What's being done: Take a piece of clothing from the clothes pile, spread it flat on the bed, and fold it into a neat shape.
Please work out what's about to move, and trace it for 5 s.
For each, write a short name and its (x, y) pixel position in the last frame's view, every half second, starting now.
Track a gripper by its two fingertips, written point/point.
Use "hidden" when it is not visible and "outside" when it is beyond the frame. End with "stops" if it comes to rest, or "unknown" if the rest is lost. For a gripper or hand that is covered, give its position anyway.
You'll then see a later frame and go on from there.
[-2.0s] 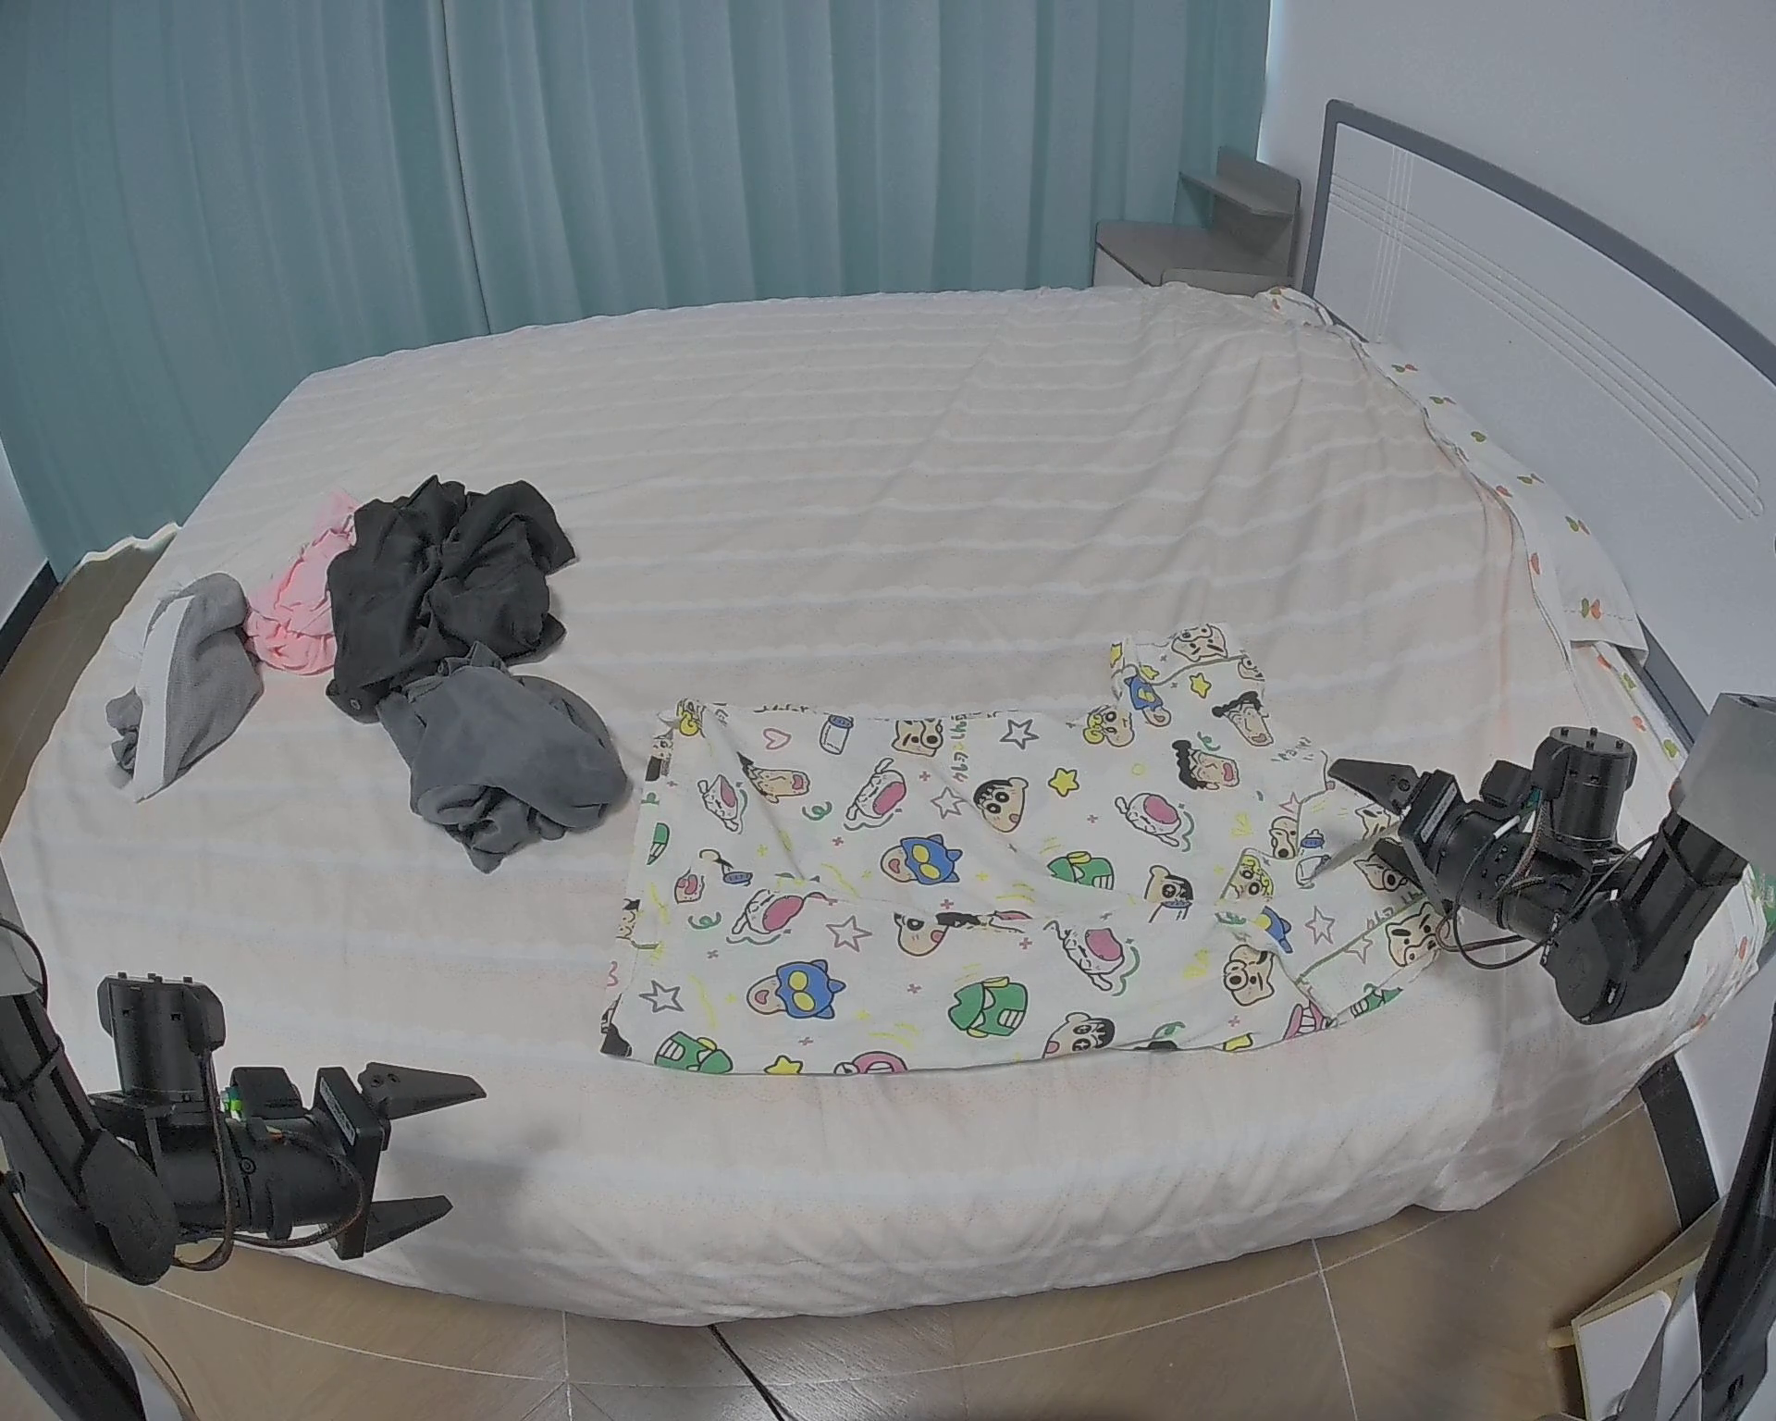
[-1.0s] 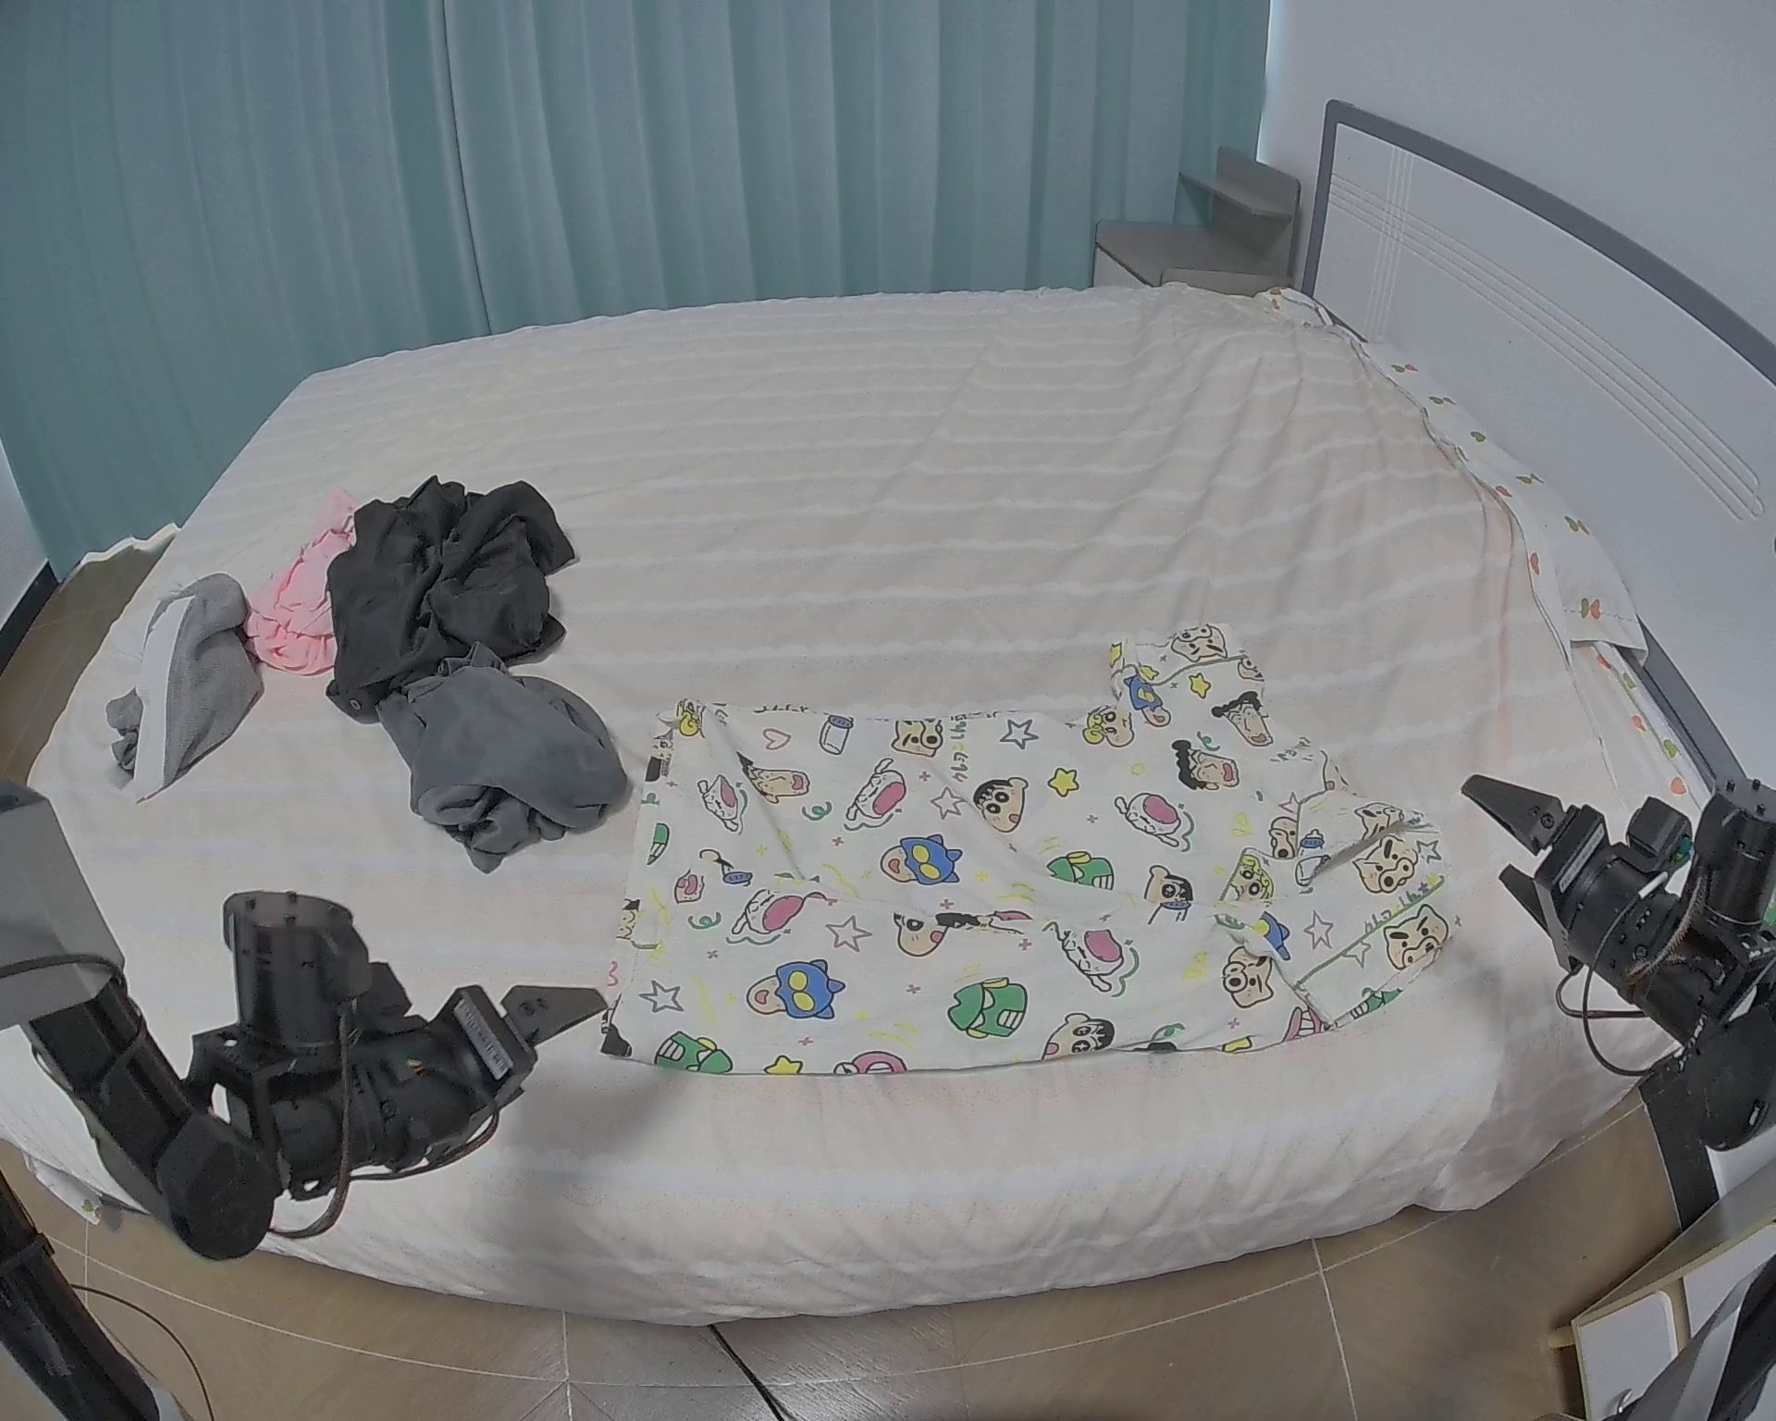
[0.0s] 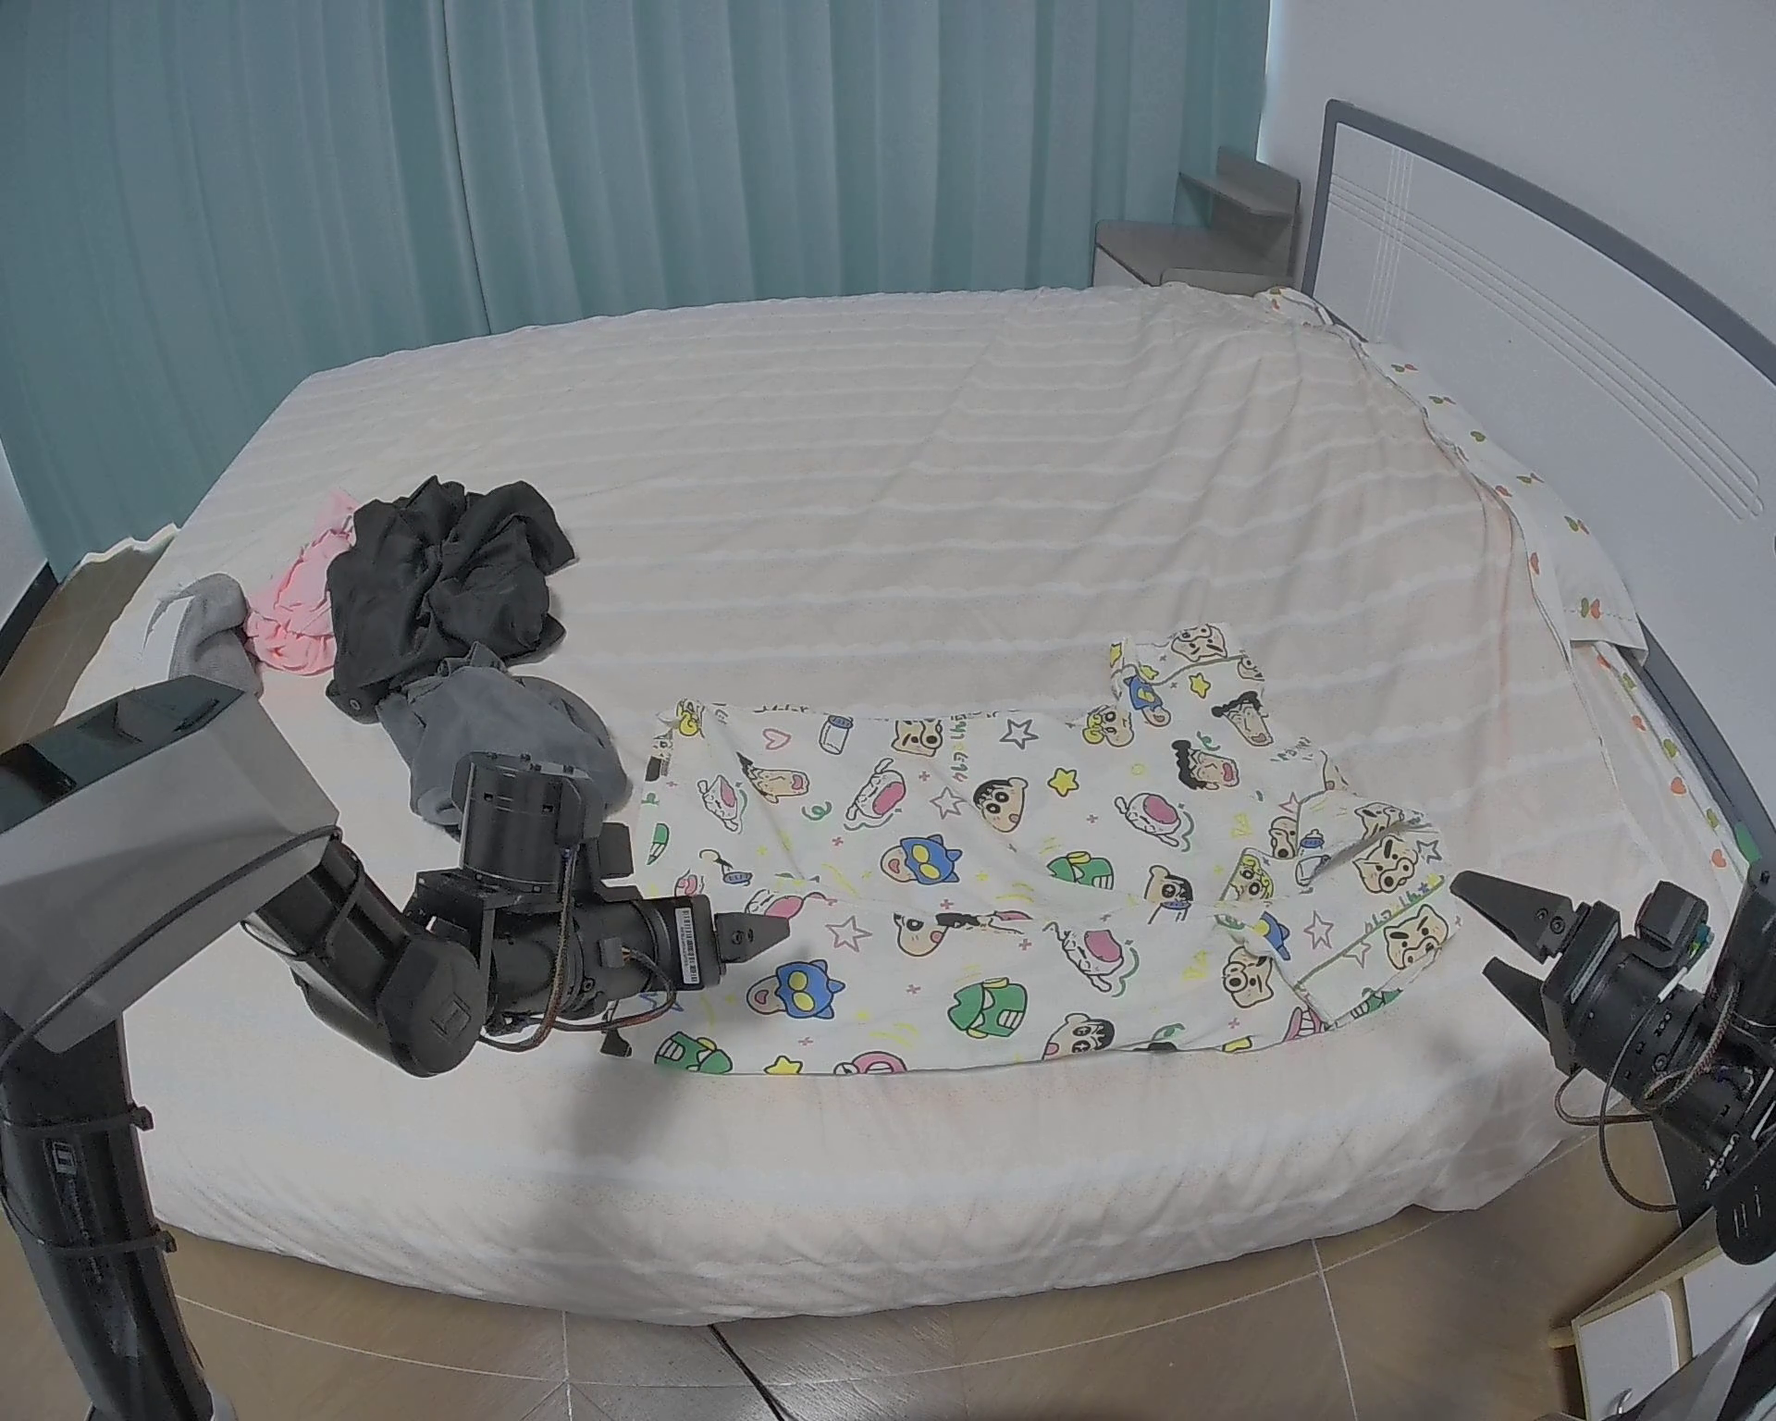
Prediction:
robot's left gripper: (657, 927)/(775, 918) (660, 921)/(772, 910) (703, 937)/(708, 936) (671, 948)/(676, 947) (641, 970)/(646, 969) (627, 982)/(632, 981) (590, 975)/(663, 962) (548, 990)/(658, 925) (626, 1104)/(738, 998) (674, 1133)/(761, 1019) (676, 1133)/(756, 1023)
robot's right gripper: (1465, 868)/(1493, 952) (1459, 880)/(1488, 962) (1451, 886)/(1481, 967) (1450, 888)/(1480, 968) (1445, 893)/(1477, 974) stops

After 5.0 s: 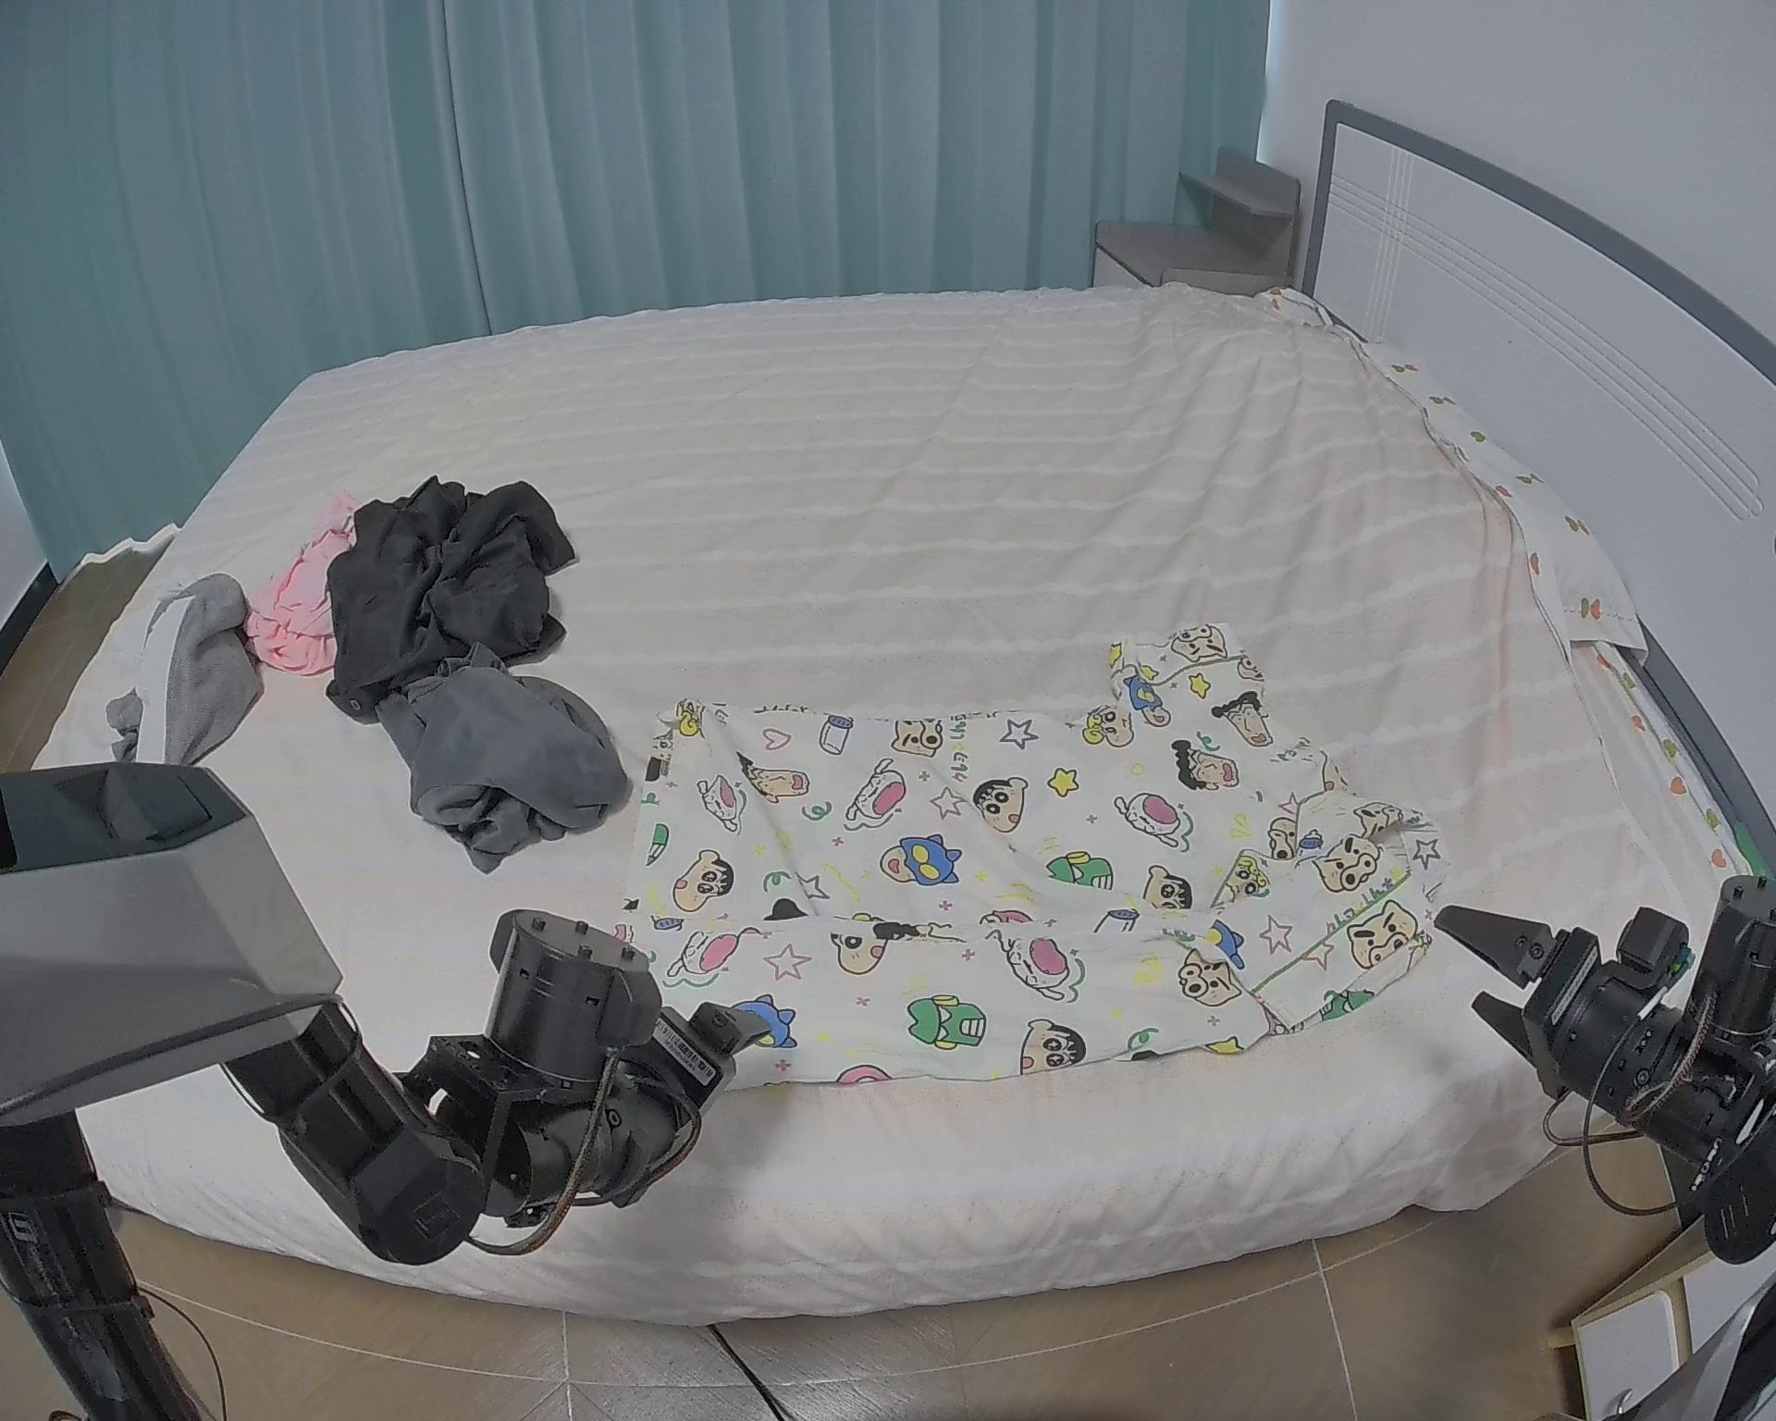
robot's left gripper: (676, 1133)/(756, 1023) (651, 1105)/(733, 1002) (671, 1054)/(680, 1044) (671, 1028)/(674, 1024) (670, 1036)/(673, 1032) (668, 1037)/(671, 1033) (661, 1041)/(664, 1037) (645, 1057)/(649, 1053) (641, 1069)/(644, 1065) (605, 1108)/(687, 1020) (592, 1081)/(685, 984)
robot's right gripper: (1447, 903)/(1481, 986) (1443, 908)/(1477, 990) (1414, 948)/(1455, 1029) (1375, 939)/(1424, 1017) (1330, 914)/(1384, 987) (1362, 936)/(1366, 941) (1379, 952)/(1382, 956) (1402, 988)/(1404, 993) (1407, 984)/(1409, 988) (1379, 952)/(1428, 1031) (1419, 942)/(1468, 1022)

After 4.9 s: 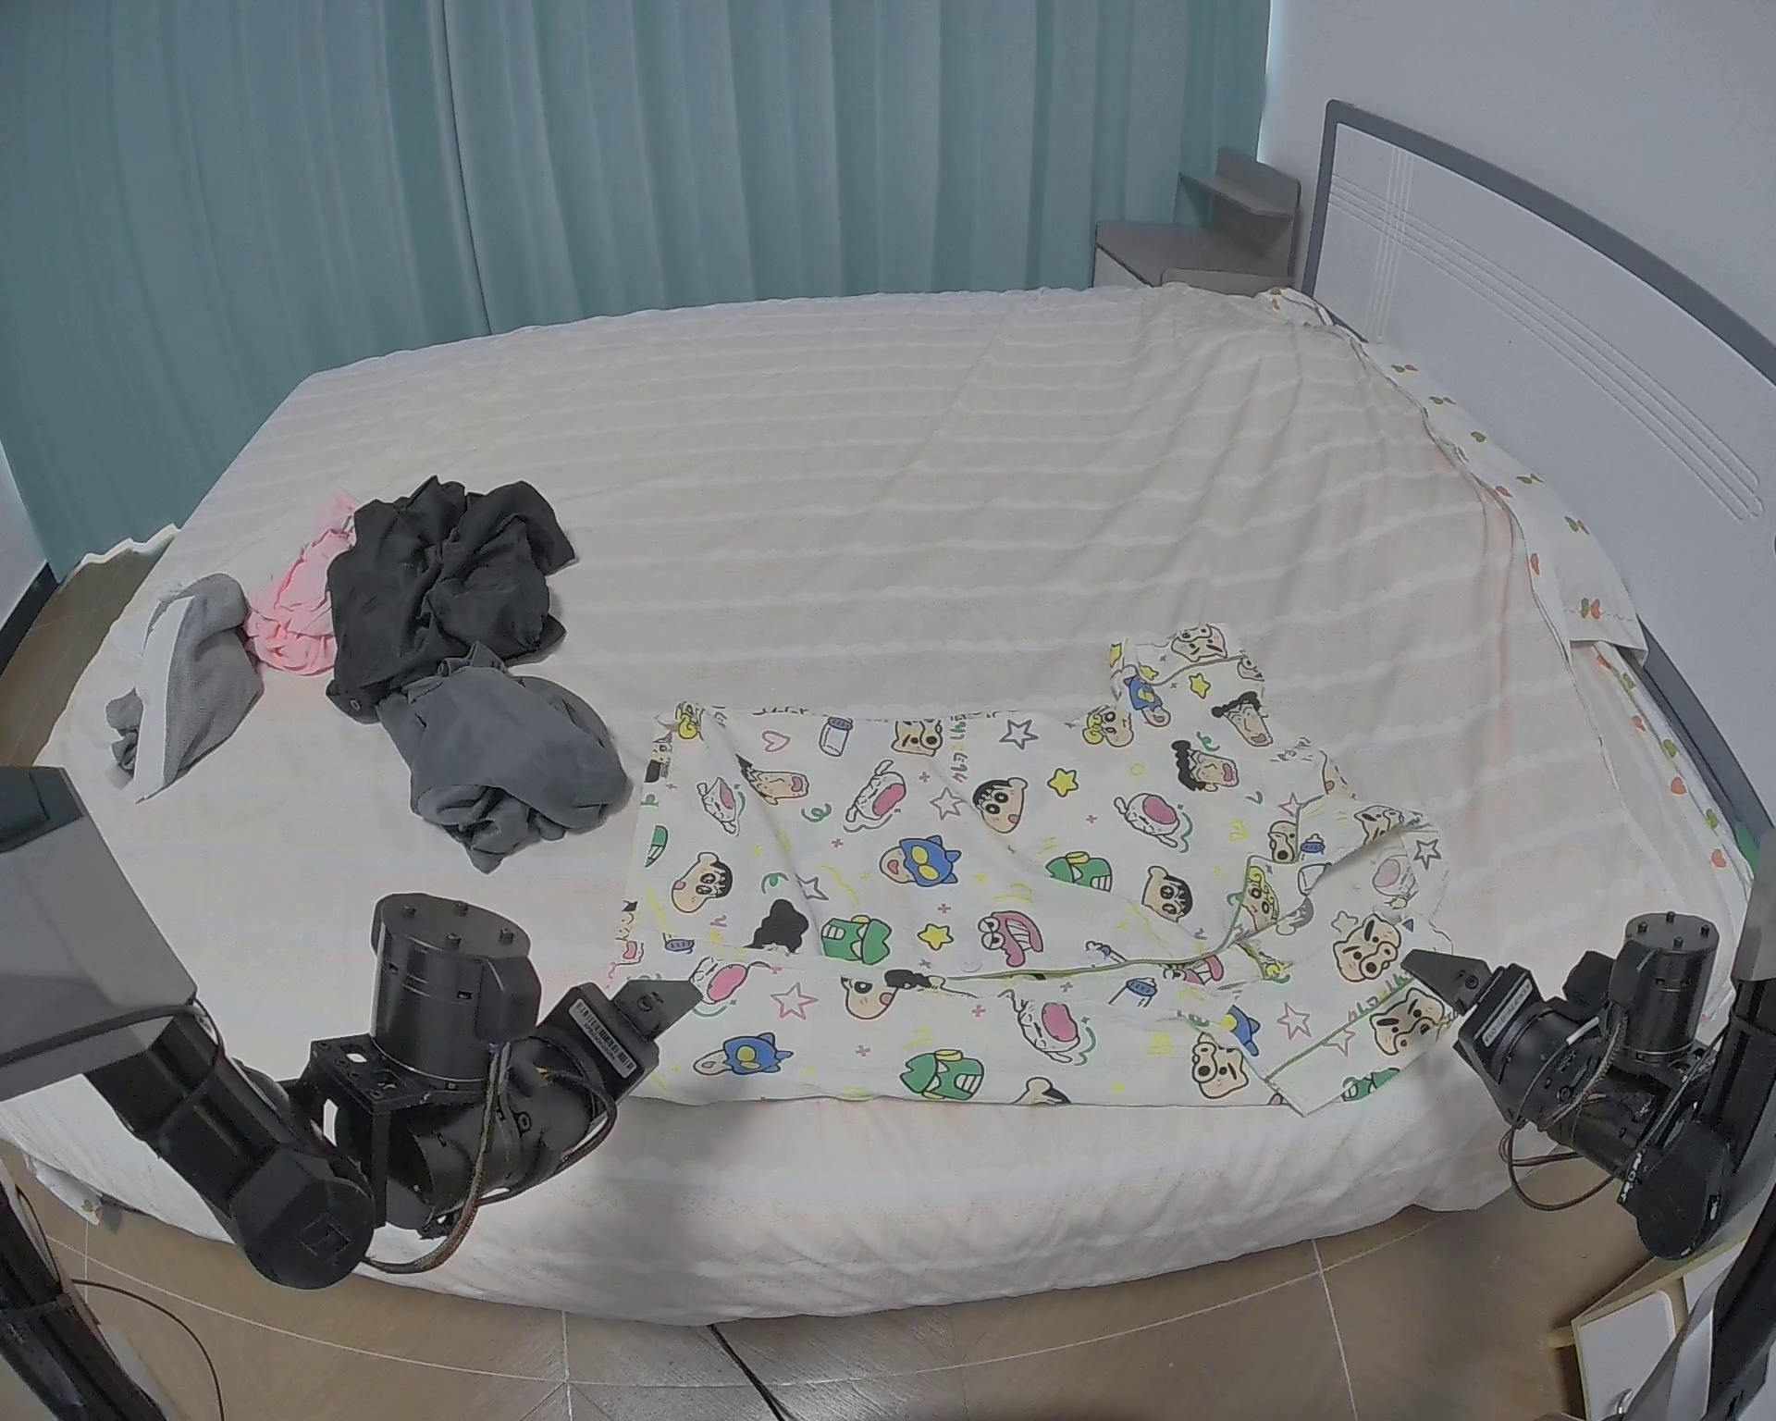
white cartoon-print shirt: (1018, 902) (1018, 949) (1024, 1010) stops
robot's left gripper: (594, 1089)/(685, 991) (589, 1046)/(684, 949) (582, 1033)/(680, 937) (572, 1038)/(671, 942) (580, 1056)/(681, 963) (582, 1046)/(683, 952) (578, 935)/(707, 886) (617, 829)/(739, 808) (618, 863)/(734, 846) (677, 856)/(689, 853) (658, 858)/(663, 857)
robot's right gripper: (1412, 947)/(1460, 1029) (1413, 919)/(1466, 983) (1350, 967)/(1406, 1021) (1329, 997)/(1388, 1045) (1325, 992)/(1386, 1049) (1380, 937)/(1428, 1007) (1404, 874)/(1438, 955) (1408, 876)/(1441, 957) (1400, 893)/(1434, 973) (1399, 845)/(1437, 918) (1348, 764)/(1404, 825)

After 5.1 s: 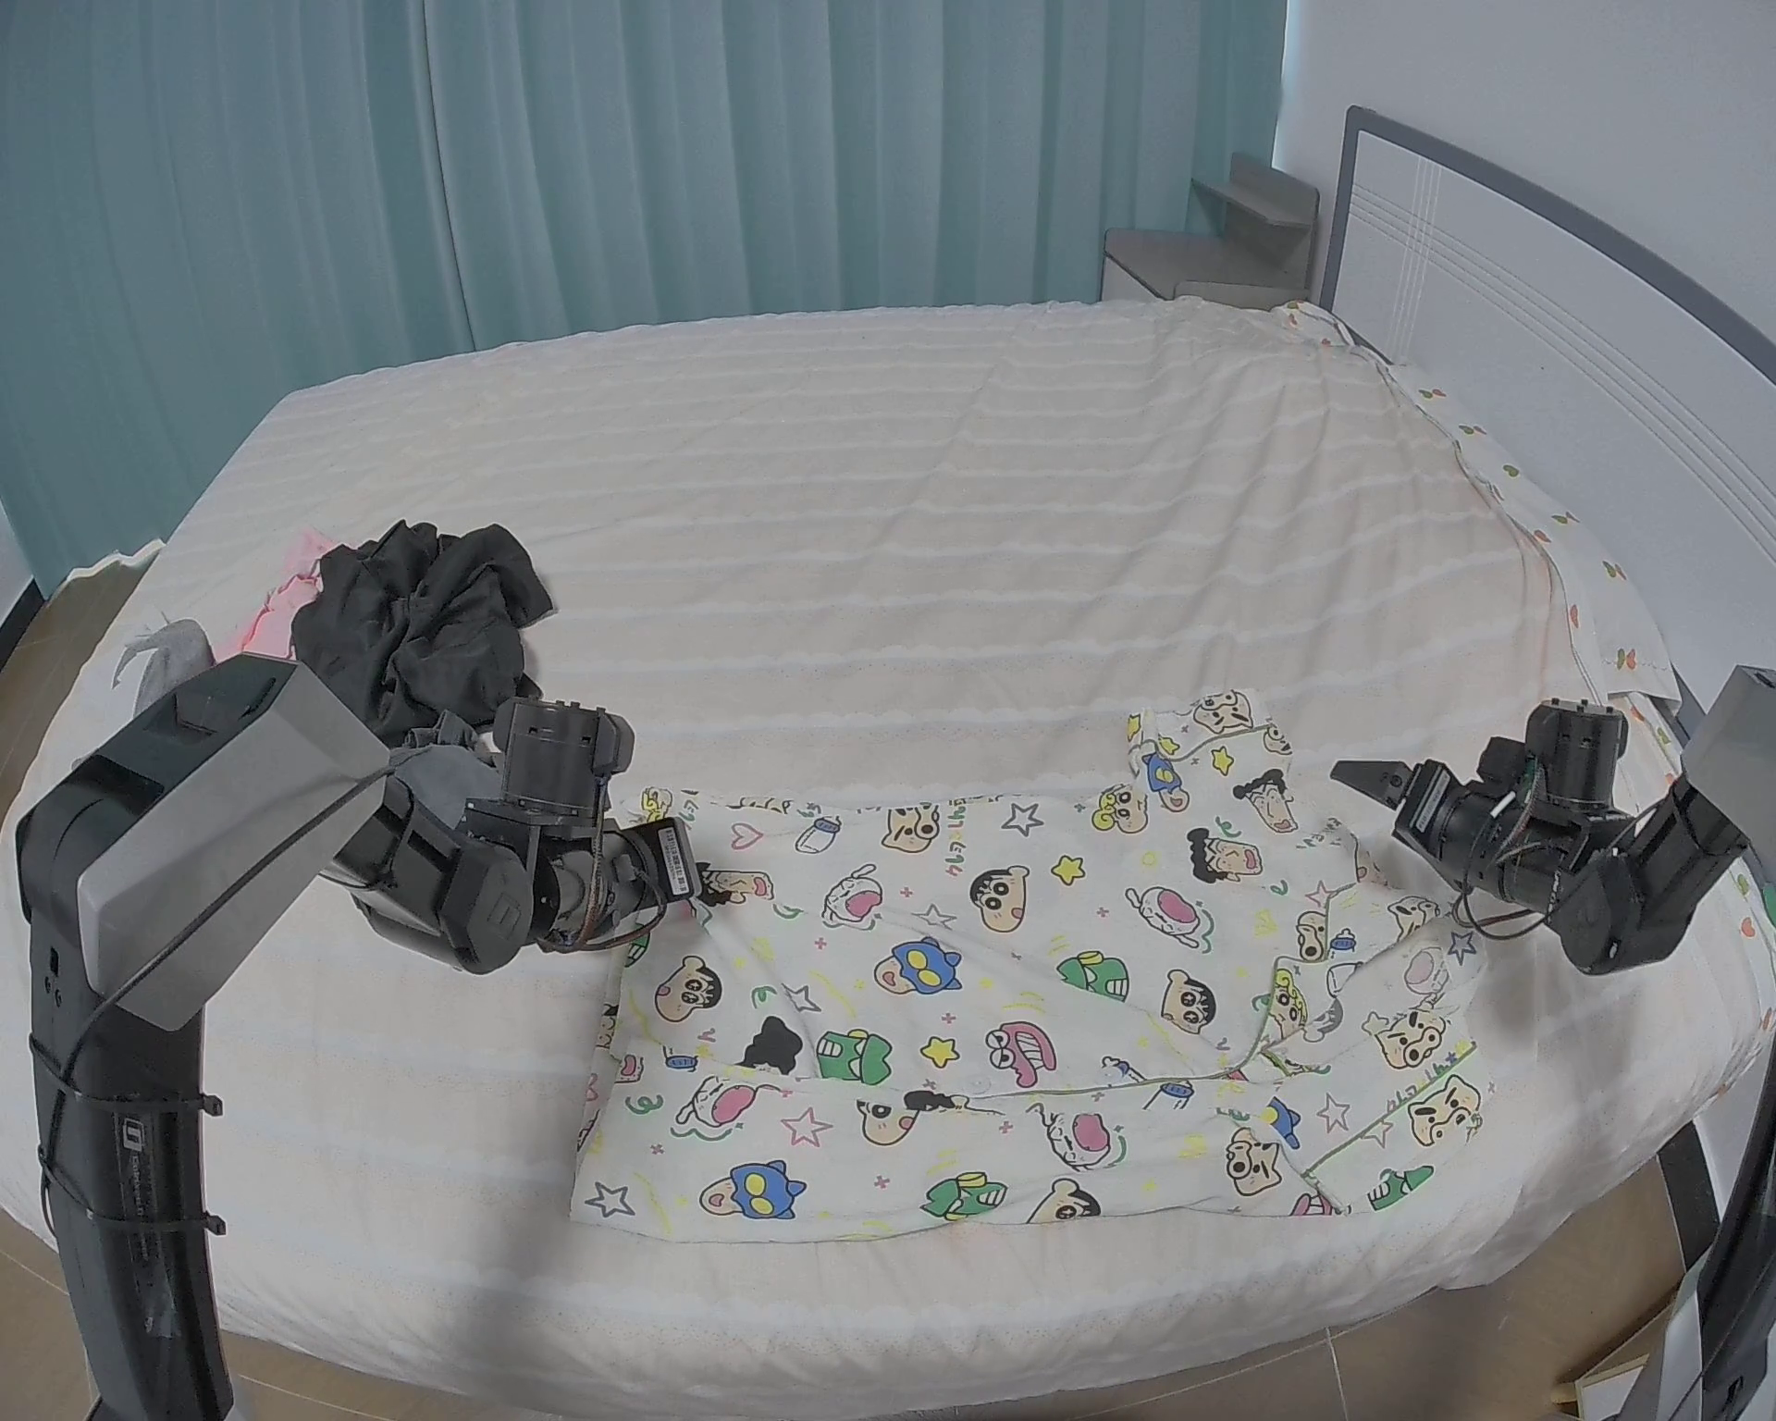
white cartoon-print shirt: (1021, 1005) (1018, 1005) (1018, 1005) (1018, 1005) (1018, 1005) (1024, 1005) (1024, 991) (1024, 982) (1024, 982) (1024, 1005) (1025, 1047)
robot's left gripper: (651, 859)/(656, 858) (640, 864)/(646, 863) (653, 874)/(658, 872) (654, 876)/(659, 874) (652, 875)/(658, 874) (650, 869)/(655, 868) (638, 827)/(644, 825) (630, 775)/(635, 774) (632, 799)/(638, 798) (628, 829)/(633, 828) (600, 902)/(606, 900)
robot's right gripper: (1338, 759)/(1396, 817) (1248, 714)/(1316, 763) (1199, 749)/(1278, 787) (1245, 747)/(1325, 783) (1186, 763)/(1269, 794) (1247, 772)/(1251, 773) (1277, 712)/(1280, 714) (1294, 686)/(1297, 688) (1317, 705)/(1320, 707) (1354, 770)/(1357, 773) (1367, 892)/(1370, 894)

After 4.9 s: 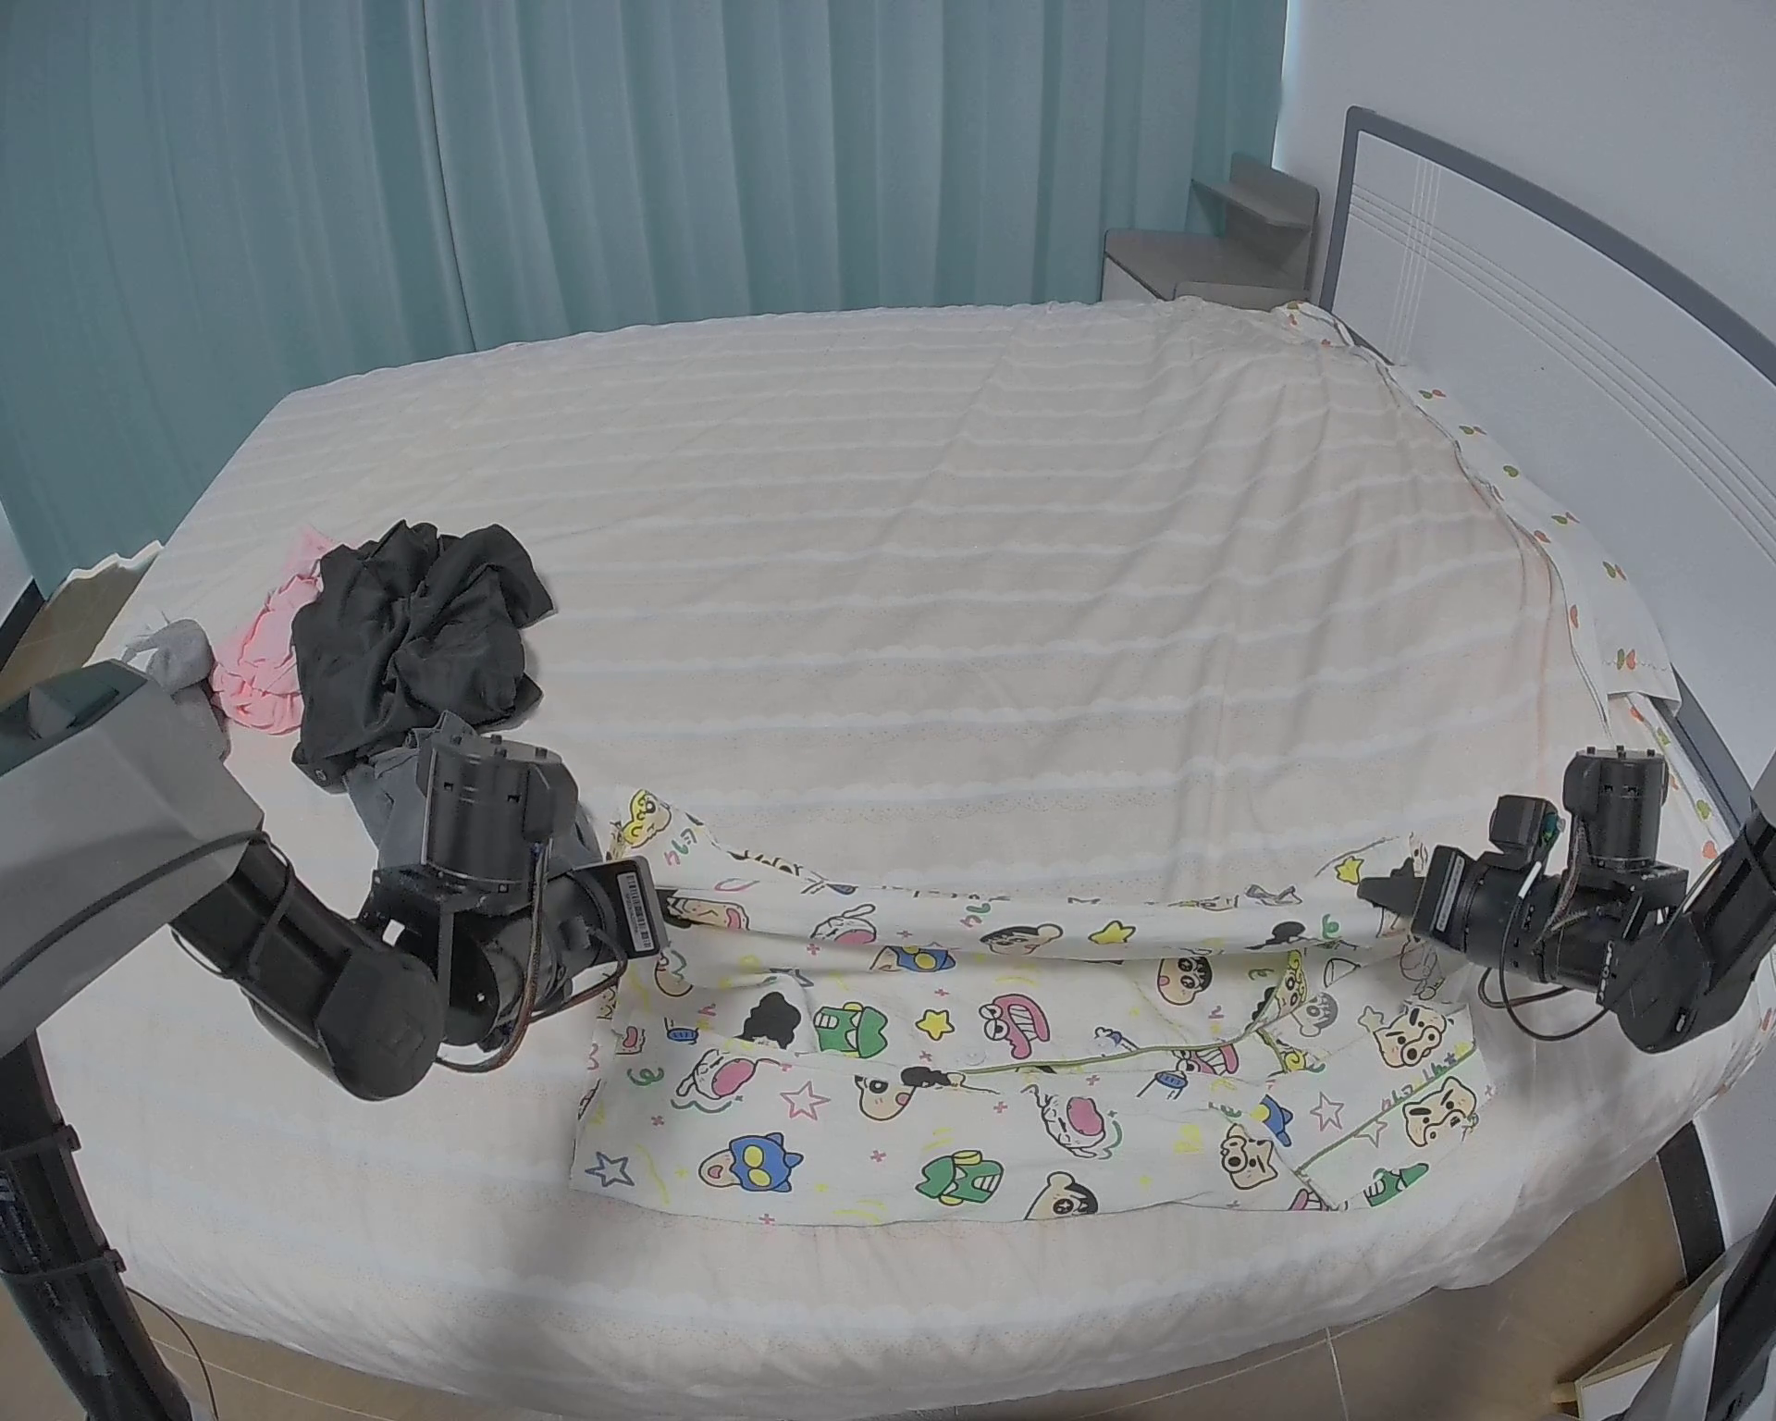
robot's left gripper: (604, 883)/(610, 882) (617, 984)/(623, 983) (623, 1035)/(639, 1034) (553, 1042)/(682, 1019) (522, 1048)/(612, 960) (590, 1104)/(634, 1000) (582, 1152)/(614, 1049) stops
robot's right gripper: (1367, 873)/(1370, 874) (1360, 966)/(1363, 967) (1352, 1009)/(1360, 1011) (1353, 982)/(1420, 1000) (1428, 930)/(1490, 956) (1410, 871)/(1477, 911) (1344, 813)/(1426, 853) (1344, 850)/(1428, 888) (1353, 858)/(1438, 896) (1386, 904)/(1390, 905) (1398, 908)/(1402, 909)

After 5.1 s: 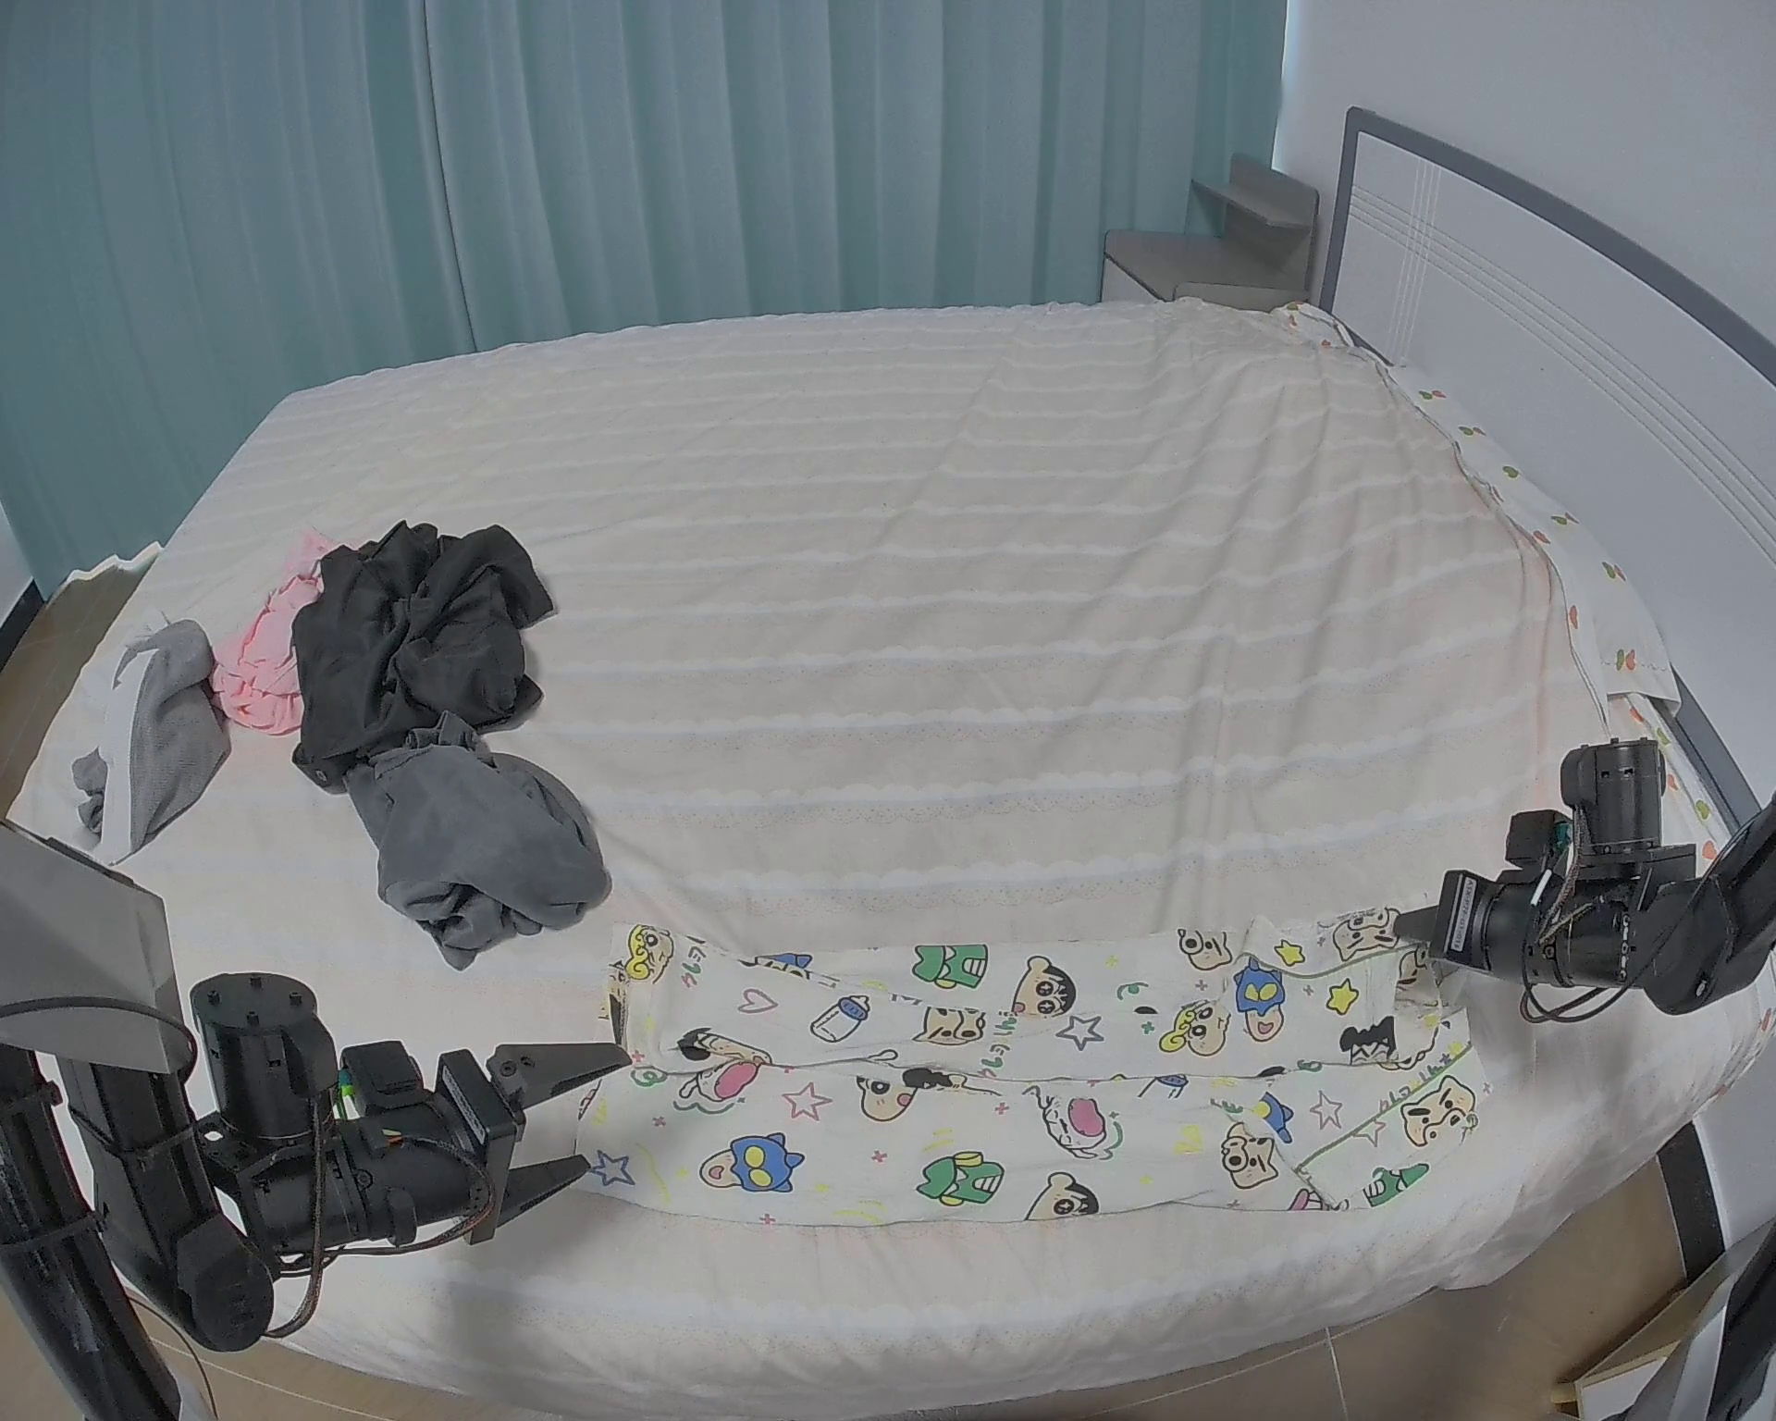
robot's right gripper: (1397, 911)/(1411, 916) (1355, 874)/(1446, 896) (1320, 897)/(1414, 902) (1369, 903)/(1373, 903) (1379, 902)/(1383, 901) (1360, 879)/(1364, 879) (1332, 882)/(1407, 882) (1339, 797)/(1436, 800) (1237, 861)/(1352, 862) (1189, 914)/(1309, 909) (1220, 939)/(1277, 935)

